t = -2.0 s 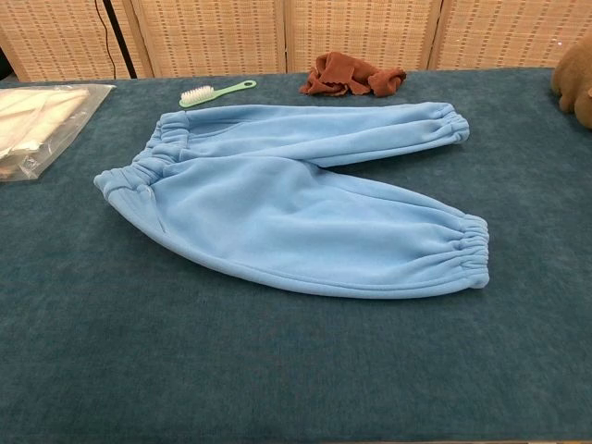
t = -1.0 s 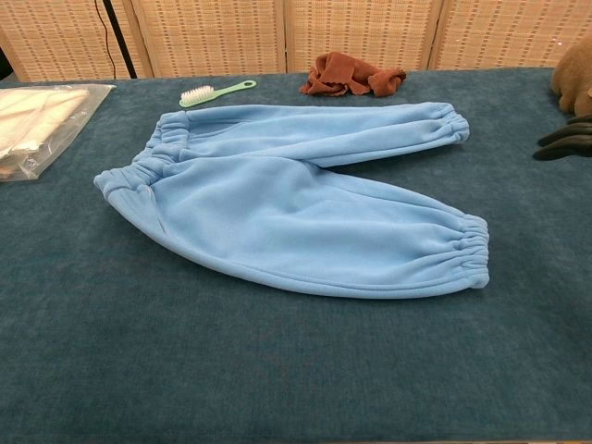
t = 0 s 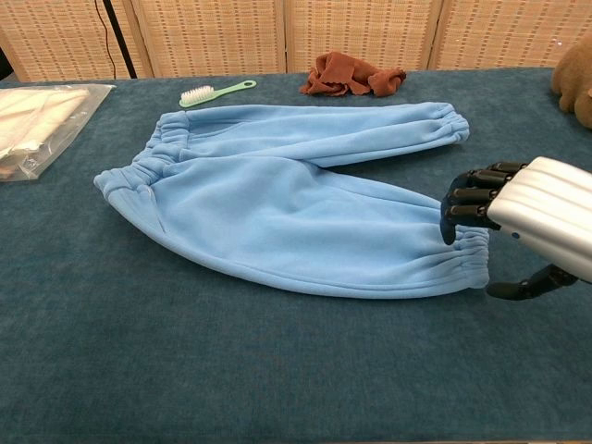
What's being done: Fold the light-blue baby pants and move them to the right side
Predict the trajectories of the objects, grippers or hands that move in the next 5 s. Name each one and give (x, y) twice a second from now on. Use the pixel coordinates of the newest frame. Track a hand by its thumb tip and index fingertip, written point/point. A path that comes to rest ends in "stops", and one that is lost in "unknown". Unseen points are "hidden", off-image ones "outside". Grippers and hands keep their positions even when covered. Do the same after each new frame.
light-blue baby pants: (294, 194) (294, 194) (294, 194) (293, 192) (293, 191) (296, 185) (298, 183) (298, 183) (297, 180) (297, 171) (298, 153)
left robot hand: outside outside outside outside (0, 196)/(39, 90) (55, 217)/(121, 124) (112, 208)/(159, 155) (130, 205)/(146, 190) (127, 209)/(128, 199) (132, 189)/(132, 179) (146, 150)/(146, 138)
right robot hand: (487, 290)/(449, 243) (467, 289)/(432, 247) (457, 286)/(432, 253) (439, 262)/(428, 245) (442, 259)/(431, 239) (453, 248)/(446, 226) (461, 248)/(457, 225) (457, 245)/(454, 223) (461, 241)/(458, 217) (465, 208)/(464, 186) (459, 133)/(461, 111)

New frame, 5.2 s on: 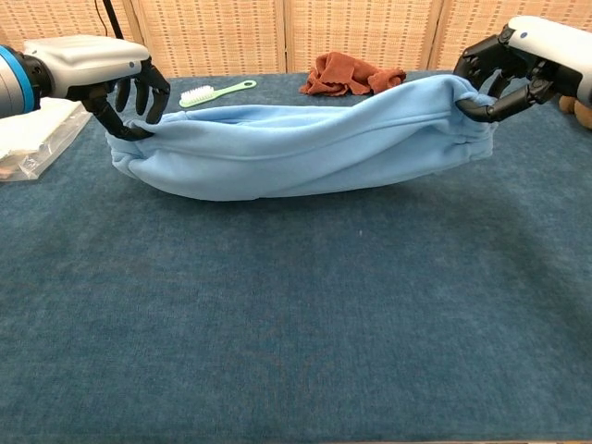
light-blue baby pants: (298, 146) (298, 127) (296, 123) (295, 119) (297, 122) (300, 135) (301, 140) stops
left robot hand: (152, 134)/(152, 122) (155, 102)/(154, 90) (161, 97)/(159, 86) (171, 93)/(168, 82) (180, 95)/(177, 85) (184, 93)/(196, 74) (191, 87)/(216, 32) (154, 115)/(203, 43) (118, 146)/(186, 69) (125, 162)/(185, 102) (131, 173)/(185, 127)
right robot hand: (457, 103)/(460, 81) (455, 88)/(459, 68) (448, 79)/(450, 63) (442, 74)/(445, 59) (440, 79)/(444, 64) (436, 82)/(433, 60) (435, 64)/(439, 11) outside outside outside outside

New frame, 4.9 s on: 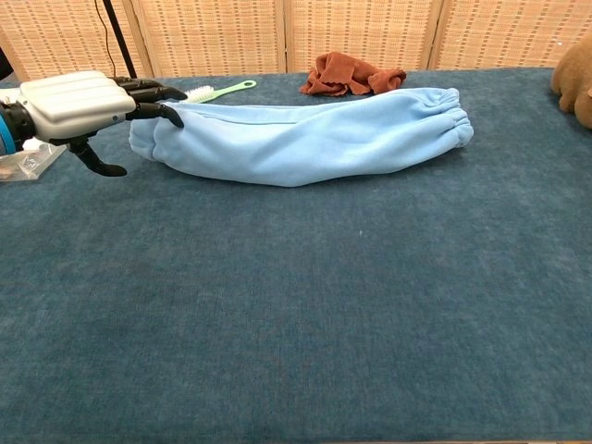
light-blue baby pants: (301, 140) (302, 140) (302, 139) (302, 138) (291, 137) (262, 136) (250, 135) (272, 130) (299, 128) (312, 122) (314, 121)
left robot hand: (126, 173)/(182, 127) (150, 172)/(197, 130) (157, 165)/(197, 126) (164, 155)/(195, 126) (156, 144)/(180, 125) (119, 131)/(146, 114) (122, 100)/(155, 87) (205, 71)/(240, 60) (283, 83)/(319, 72) (325, 78)/(372, 44) (330, 56)/(380, 0)

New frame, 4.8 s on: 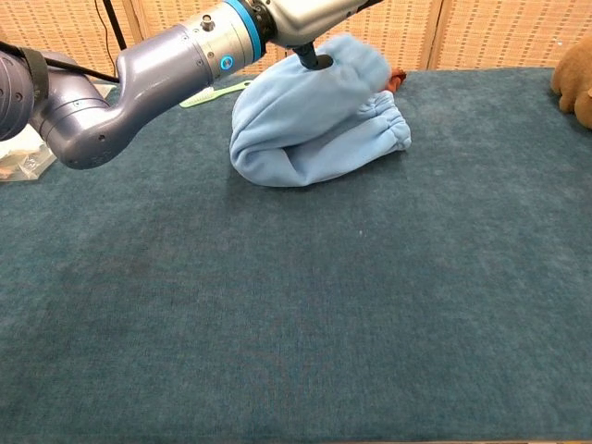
light-blue baby pants: (313, 116) (315, 130) (315, 130) (315, 130) (315, 130) (315, 130) (315, 130) (319, 127) (322, 125) (325, 120) (328, 120)
left robot hand: (331, 61)/(393, 0) (328, 49)/(361, 0) (244, 25)/(273, 0) (41, 127)/(57, 49) outside outside outside outside outside outside outside
right robot hand: outside outside outside outside (514, 164)/(448, 39) (410, 187)/(331, 83) (362, 195)/(289, 111) (354, 193)/(295, 115) (348, 186)/(303, 109) (335, 177)/(312, 101) (331, 165)/(323, 103)

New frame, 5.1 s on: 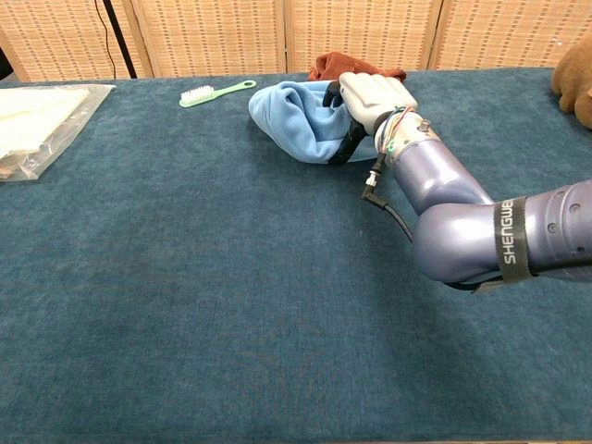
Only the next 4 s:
light-blue baby pants: (328, 120) (330, 117) (343, 101) (381, 64) (467, 33) (556, 50) (558, 103) (523, 135) (509, 147)
right robot hand: (330, 162)/(326, 105) (334, 142)/(329, 99) (336, 112)/(337, 67) (367, 52)/(375, 21) (407, 3)/(416, 0) outside (569, 84)/(550, 27) (511, 137)/(486, 48) (542, 136)/(539, 36)

